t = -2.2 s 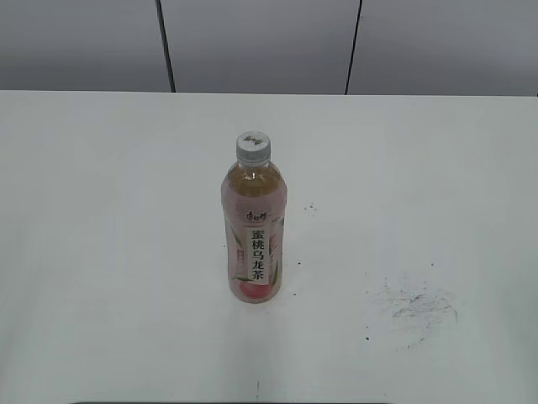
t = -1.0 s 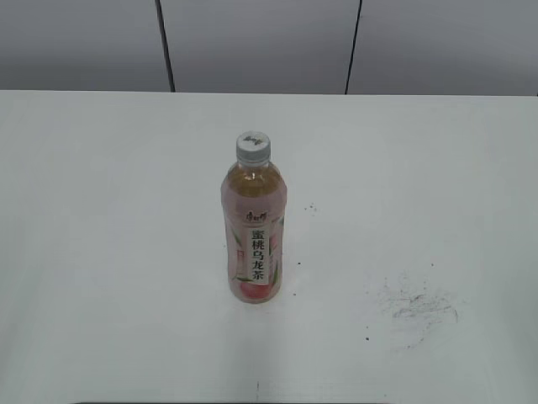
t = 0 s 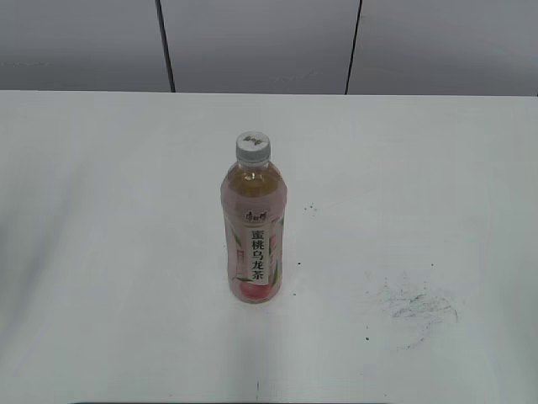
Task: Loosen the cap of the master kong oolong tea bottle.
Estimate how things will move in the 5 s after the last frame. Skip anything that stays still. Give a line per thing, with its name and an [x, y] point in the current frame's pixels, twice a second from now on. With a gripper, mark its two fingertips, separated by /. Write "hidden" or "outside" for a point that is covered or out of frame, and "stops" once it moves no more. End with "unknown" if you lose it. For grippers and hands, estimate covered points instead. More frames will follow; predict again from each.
robot's left gripper: outside outside/[27, 100] [48, 150]/[88, 155] [80, 147]/[117, 152] [141, 212]/[179, 238] [194, 214]/[224, 250] [242, 170]/[269, 204] [268, 183]/[293, 213] [269, 184]/[290, 208] stops
robot's right gripper: outside outside outside outside outside outside outside outside outside outside [479, 81]/[503, 85]

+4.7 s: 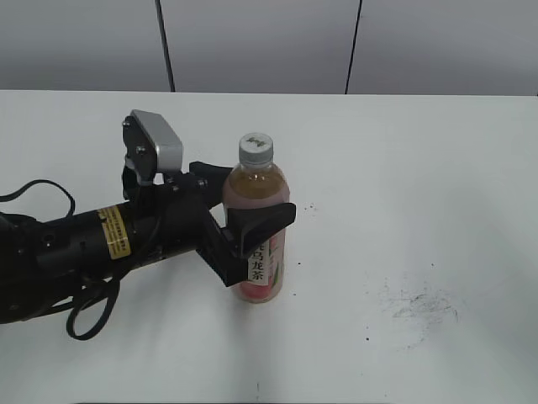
robot's right gripper: outside [459, 37]/[483, 36] [371, 35]/[402, 17] [275, 92]/[314, 73] [244, 148]/[282, 132] [228, 142]/[267, 128] [235, 143]/[273, 128] [235, 149]/[274, 134] [238, 159]/[272, 145] [245, 155]/[269, 144] [250, 159]/[263, 140]

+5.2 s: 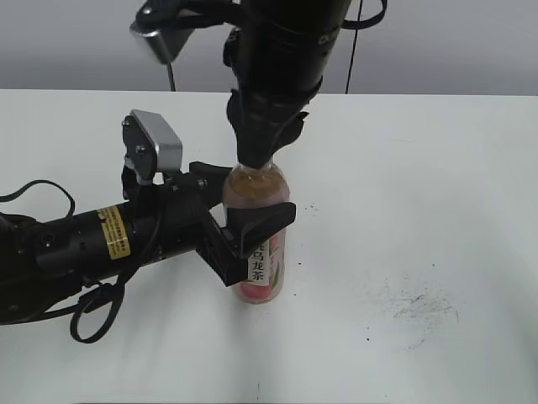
robot's right gripper: [254, 160]/[258, 137] [265, 159]/[248, 138] [268, 158]/[242, 139] [245, 165]/[263, 133] [239, 158]/[268, 140] [249, 158]/[262, 138] [263, 160]/[246, 138] [266, 156]/[236, 147] [255, 174]/[252, 125] [236, 160]/[273, 135] [243, 160]/[266, 145]

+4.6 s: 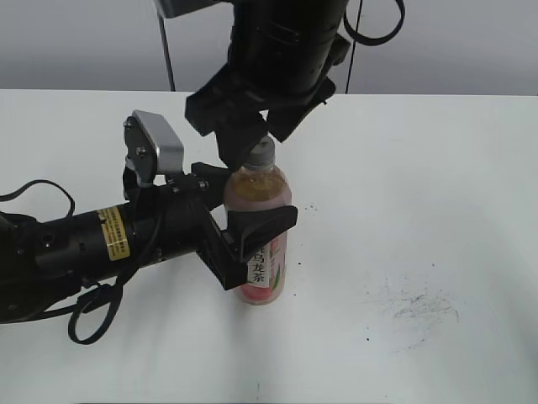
robot's right gripper: [236, 159]/[272, 136] [244, 160]/[266, 145] [255, 163]/[257, 140] [272, 157]/[243, 145] [276, 158]/[242, 140] [250, 172]/[268, 133] [234, 159]/[279, 147] [242, 148]/[274, 140] [244, 160]/[271, 151] [253, 166]/[262, 145] [271, 163]/[246, 146]

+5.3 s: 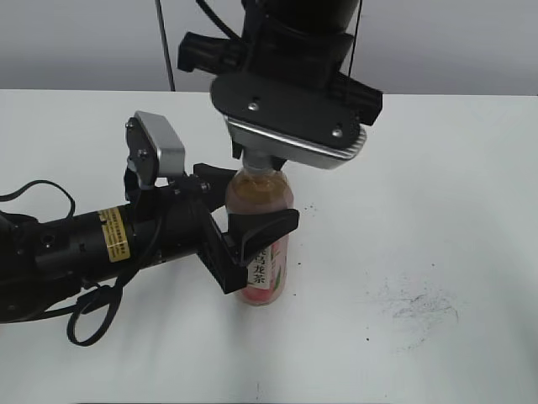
robot's right gripper: [272, 157]/[242, 150] [275, 160]/[243, 145] [263, 177]/[263, 127] [241, 160]/[283, 142] [246, 156]/[275, 148] [256, 163]/[264, 142] [271, 162]/[247, 144] [276, 154]/[245, 149] [278, 154]/[248, 146] [295, 165]/[254, 122] [239, 170]/[276, 135]

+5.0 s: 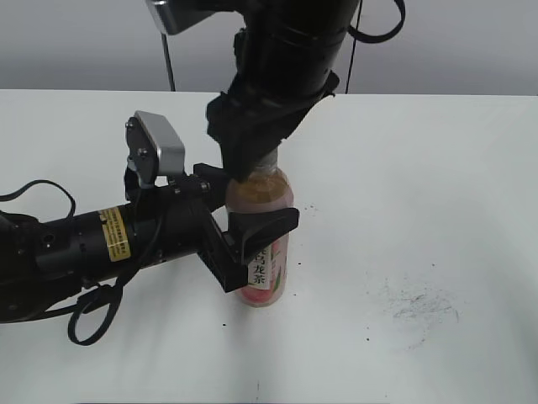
white bottle cap: [260, 151] [260, 151] [261, 151] [261, 151] [261, 150] [261, 148] [266, 133] hidden hidden [432, 252] [419, 281]
robot's right gripper: [239, 170]/[276, 135] [225, 162]/[272, 151] [246, 155]/[278, 146] [256, 162]/[265, 141] [273, 157]/[245, 144] [273, 149]/[244, 151] [279, 139]/[251, 144] [311, 108]/[281, 107] [411, 144]/[401, 123] [423, 268]/[431, 254] [405, 296]/[425, 276]

